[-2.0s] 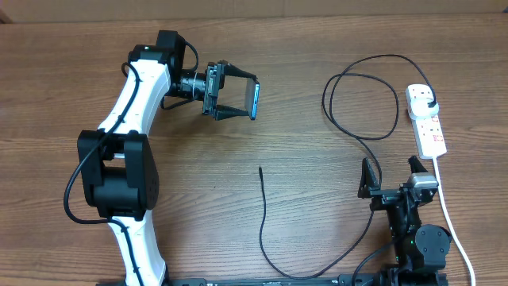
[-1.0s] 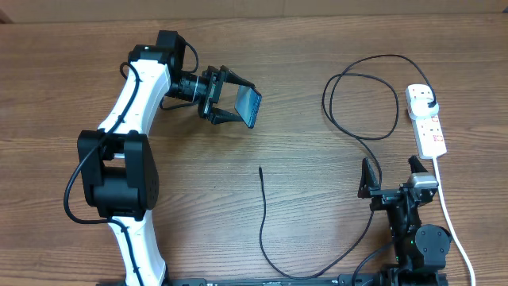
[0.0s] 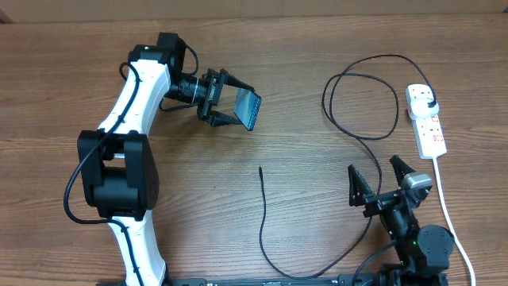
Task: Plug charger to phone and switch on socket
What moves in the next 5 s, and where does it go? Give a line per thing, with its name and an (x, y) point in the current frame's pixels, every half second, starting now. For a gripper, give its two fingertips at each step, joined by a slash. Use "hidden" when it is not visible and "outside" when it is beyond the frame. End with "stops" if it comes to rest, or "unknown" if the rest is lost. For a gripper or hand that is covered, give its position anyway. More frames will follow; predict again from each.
Galaxy smartphone: (248, 110) (248, 110) (246, 110) (240, 114) (243, 119) (253, 126) (268, 130) (283, 133) (294, 138) stops
robot's left gripper: (244, 118)/(252, 89) (244, 118)/(252, 89) (242, 119)/(251, 91) (235, 123)/(247, 97) (239, 133)/(252, 107) (248, 140)/(260, 115) (266, 141)/(279, 117) (283, 144)/(296, 119) (293, 148)/(307, 123) stops
robot's right gripper: (353, 167)/(392, 157) (361, 152)/(402, 142) (333, 127)/(361, 118) (320, 123)/(338, 130) (318, 122)/(332, 139) (299, 126)/(316, 140) (292, 127)/(311, 142) (293, 127)/(313, 142) (298, 129)/(312, 140) (301, 133)/(309, 140) (301, 137)/(309, 143)

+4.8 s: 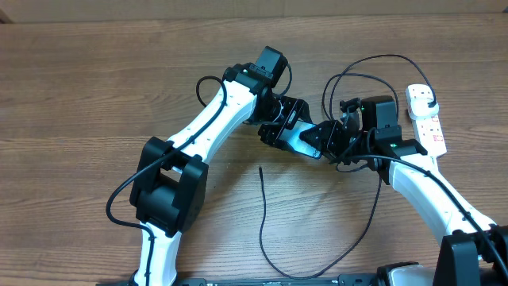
Galaxy smartphone: (298, 137) (298, 137) (298, 137) (298, 137) (298, 137) (300, 139) (309, 138) (315, 135) (313, 131) (310, 131) (306, 133)
robot's left gripper: (296, 149)/(309, 124) (296, 149)/(309, 124) (296, 149)/(309, 124) (296, 149)/(309, 124) (296, 149)/(308, 124) (294, 153)/(312, 119) (281, 144)/(302, 111) (271, 138)/(295, 107) (267, 131)/(293, 100) stops
robot's right gripper: (302, 136)/(310, 142) (297, 137)/(305, 143) (300, 138)/(305, 142) (302, 139)/(303, 140) (302, 140)/(303, 140) (303, 141)/(304, 141) (314, 140)/(314, 140) (320, 137)/(320, 137) (318, 131)/(318, 131) (317, 132)/(317, 132) (312, 134)/(312, 134)

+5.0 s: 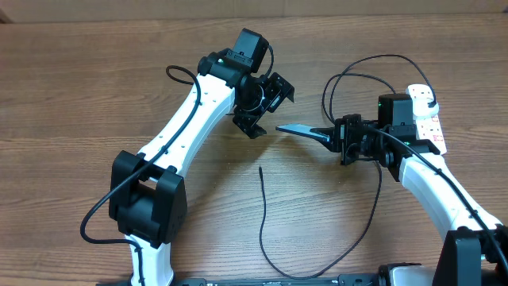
Galaxy smartphone: (306, 133) (301, 130) (299, 126) (300, 121) (301, 117) (302, 111) (304, 107) (302, 108) (302, 107) (303, 104) (304, 103)
robot's left gripper: (266, 131)/(291, 100) (267, 131)/(290, 99) (269, 133)/(292, 100) (272, 133)/(295, 101) (276, 130)/(296, 96) (282, 120)/(302, 84) (284, 116)/(303, 81) (287, 112)/(301, 86) (291, 107)/(299, 93) (292, 105)/(297, 95) (294, 101)/(296, 96)
robot's right gripper: (312, 134)/(312, 134) (308, 130)/(308, 130) (308, 127)/(308, 127) (308, 123)/(308, 123) (307, 119)/(307, 119) (307, 114)/(307, 114) (307, 107)/(307, 107) (303, 109)/(303, 109) (303, 108)/(303, 108) stops

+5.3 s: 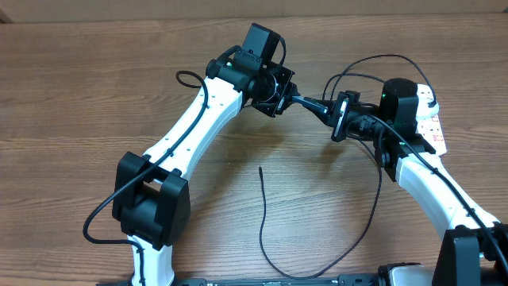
Galaxy smartphone: (305, 102) (303, 106) (305, 110) (297, 109) (288, 108) (274, 109) (262, 110) (258, 105) (254, 93) (255, 87) (252, 86)
robot's left gripper: (295, 99)/(296, 96) (294, 100)/(295, 98) (293, 100)/(294, 99) (289, 98)/(289, 97) (277, 97)/(277, 96) (261, 98)/(261, 97) (260, 97)/(260, 97) (259, 91)/(259, 90) (259, 78)/(259, 78) (258, 72)/(259, 72) (254, 71)/(254, 70)
robot's right gripper: (305, 104)/(305, 104) (304, 102)/(302, 111) (306, 90)/(299, 121) (307, 84)/(298, 126) (305, 86)/(300, 124) (299, 98)/(301, 130) (297, 112)/(306, 137) (299, 123)/(314, 143) (305, 132)/(329, 148) (281, 139)/(315, 141) (257, 163)/(294, 158)

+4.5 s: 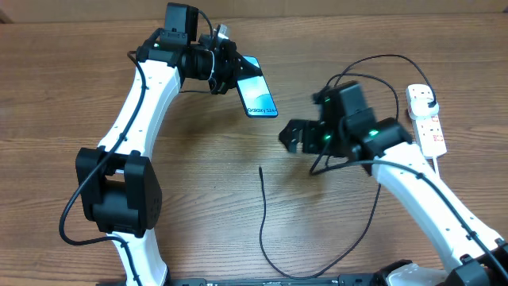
Galaxy smartphone: (255, 87) (252, 86) (242, 82) (227, 77) (219, 76) (212, 76) (206, 76) stops
robot's left gripper: (258, 72)/(259, 72) (254, 71)/(254, 70) (245, 68)/(245, 67) (230, 63)/(230, 62) (211, 62)/(211, 62) (207, 63)/(207, 62) (206, 63)/(206, 62) (206, 63)/(206, 62) (206, 61)/(206, 61) stops
robot's right gripper: (281, 139)/(315, 141) (257, 163)/(294, 158) (253, 169)/(290, 166) (244, 168)/(281, 166) (248, 166)/(284, 167) (245, 172)/(282, 172) (246, 175)/(282, 175) (247, 176)/(280, 176) (248, 180)/(276, 179) (255, 180)/(270, 180) (261, 179)/(262, 179)

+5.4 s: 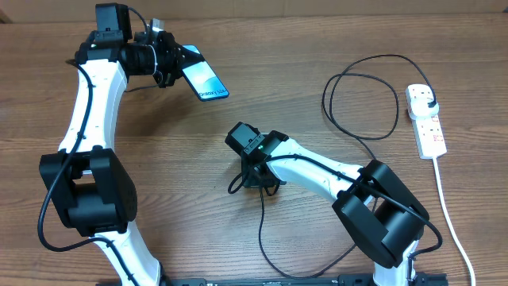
Galaxy smartphone: (202, 73) (200, 61) (197, 49) (197, 38) (197, 28) (198, 18) (208, 16) stops
black charger cable: (371, 154) (360, 150) (349, 146) (340, 141) (334, 137) (327, 132) (325, 130) stops
robot's left gripper: (202, 59)/(202, 58) (196, 52)/(197, 51) (199, 35)/(199, 34) (198, 18)/(198, 18) (195, 3)/(195, 2) outside outside stops
robot's right gripper: (261, 179)/(261, 179) (262, 166)/(262, 166) (230, 134)/(230, 134) (214, 112)/(214, 112) (232, 85)/(232, 85) (232, 72)/(232, 72) (232, 69)/(232, 69) (232, 68)/(232, 68) stops

